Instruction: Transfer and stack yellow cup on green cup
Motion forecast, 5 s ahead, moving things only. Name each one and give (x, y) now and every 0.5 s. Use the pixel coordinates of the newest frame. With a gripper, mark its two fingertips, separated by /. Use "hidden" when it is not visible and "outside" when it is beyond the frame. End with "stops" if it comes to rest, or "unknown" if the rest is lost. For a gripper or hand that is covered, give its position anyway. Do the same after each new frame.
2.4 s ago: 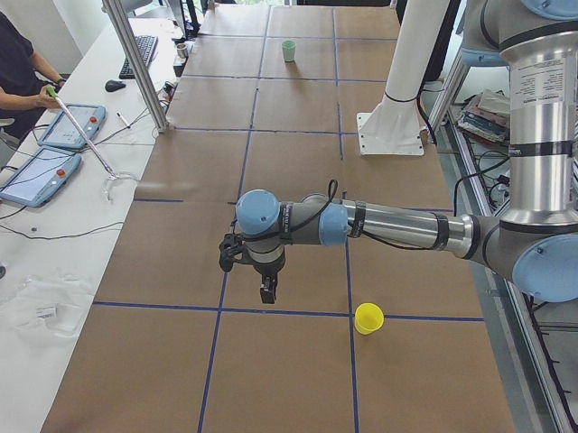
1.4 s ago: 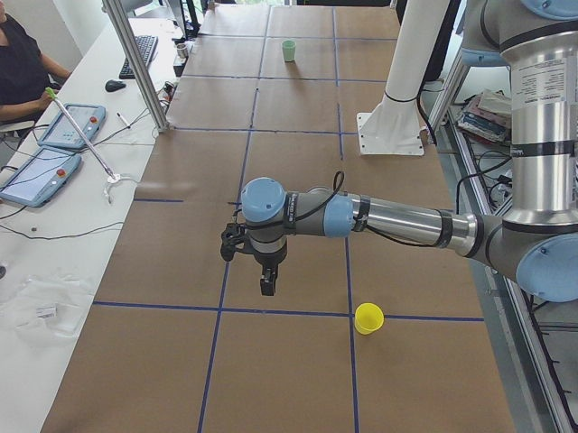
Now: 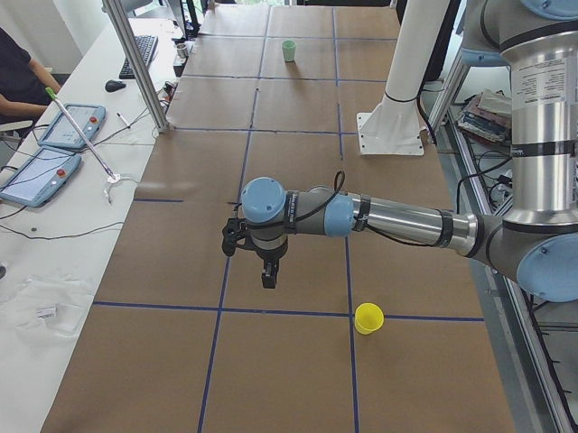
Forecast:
robot's left gripper: (273, 282)/(277, 251) (276, 282)/(281, 251) (275, 276)/(276, 245) (286, 270)/(274, 245) (291, 273)/(272, 256) (305, 286)/(280, 279) (333, 298)/(304, 301) (357, 299)/(328, 307) (368, 298)/(341, 308) (374, 306)/(347, 316) (379, 313)/(353, 324)

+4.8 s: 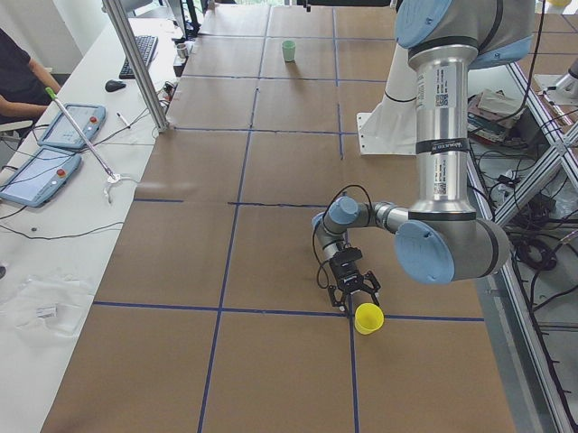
yellow cup: (368, 318) (369, 324) (370, 332) (371, 340) (337, 329) (299, 301) (259, 262) (227, 221) (222, 175) (242, 139) (266, 108)
robot's left gripper: (377, 308)/(350, 318) (380, 319)/(354, 329) (382, 337)/(362, 346) (388, 354)/(366, 361) (354, 351)/(329, 352) (296, 322)/(275, 317) (252, 281)/(237, 272) (228, 240)/(218, 229) (219, 189)/(219, 177) (236, 145)/(242, 134) (261, 121)/(271, 112)
robot's right gripper: (308, 13)/(305, 9) (308, 13)/(305, 10) (308, 13)/(305, 10) (308, 13)/(305, 9) (307, 12)/(303, 9) (307, 12)/(303, 9) (306, 14)/(302, 10) (305, 14)/(300, 10) (295, 20)/(293, 15) (282, 28)/(282, 23) (269, 36)/(271, 30)

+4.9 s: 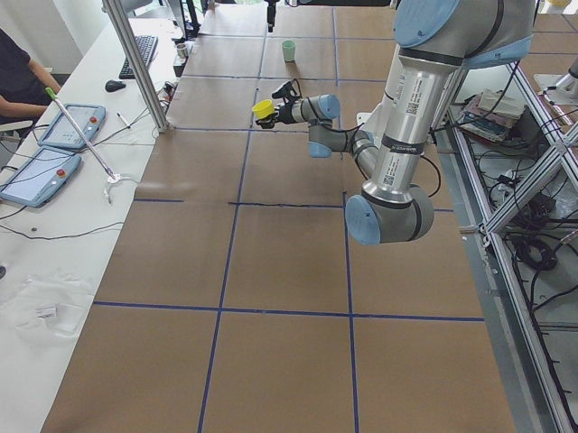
yellow cup: (264, 109) (279, 103) (295, 97) (296, 96) (296, 95) (297, 94) (298, 93) (299, 93) stops
robot's left gripper: (258, 122)/(268, 114) (278, 110)/(289, 103) (287, 109)/(298, 103) (288, 109)/(300, 103) (289, 106)/(300, 100) (290, 104)/(301, 98) (291, 104)/(302, 98) (291, 104)/(302, 98) (291, 103)/(303, 96) (291, 102)/(303, 95) (290, 101)/(306, 92)
robot's right gripper: (270, 34)/(272, 29) (269, 48)/(272, 43) (279, 64)/(284, 59) (287, 78)/(292, 72) (294, 86)/(298, 80) (296, 89)/(300, 82) (297, 90)/(300, 85) stops

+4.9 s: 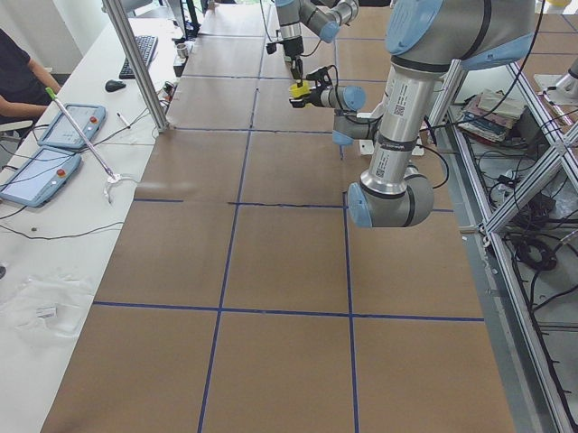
yellow cup: (300, 90) (289, 75) (277, 59) (271, 46) (277, 41) (283, 36) (287, 38) (288, 44) stops
robot's left gripper: (290, 101)/(306, 93) (291, 101)/(306, 92) (291, 101)/(306, 92) (290, 101)/(306, 92) (290, 102)/(305, 93) (290, 103)/(305, 94) (291, 103)/(306, 94) (291, 102)/(306, 93) (284, 100)/(299, 90) (270, 109)/(283, 98) (249, 134)/(261, 126)
robot's right gripper: (300, 90)/(300, 90) (294, 83)/(295, 83) (274, 59)/(274, 59) (275, 38)/(276, 38) (285, 29)/(286, 28) (290, 29)/(290, 29) (290, 30)/(290, 30) (288, 32)/(292, 29) (285, 28)/(294, 22) (282, 15)/(289, 10) (284, 11)/(288, 5)

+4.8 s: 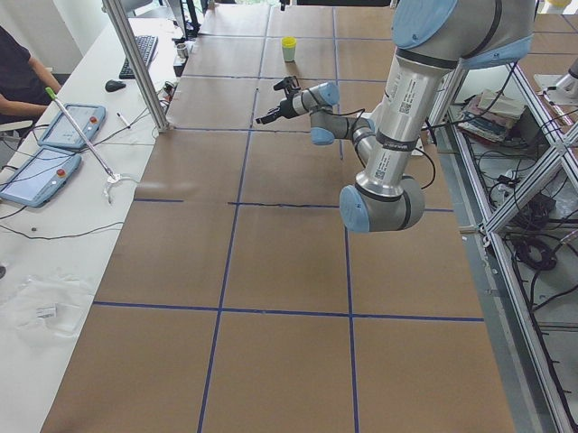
robot's left gripper: (259, 120)/(272, 111) (237, 149)/(249, 141) (215, 184)/(227, 171) (205, 212)/(219, 195) (217, 252)/(230, 226) (236, 280)/(245, 249) (242, 295)/(251, 264) (253, 302)/(260, 270) (257, 305)/(262, 272) (257, 297)/(264, 265) (261, 296)/(268, 264)

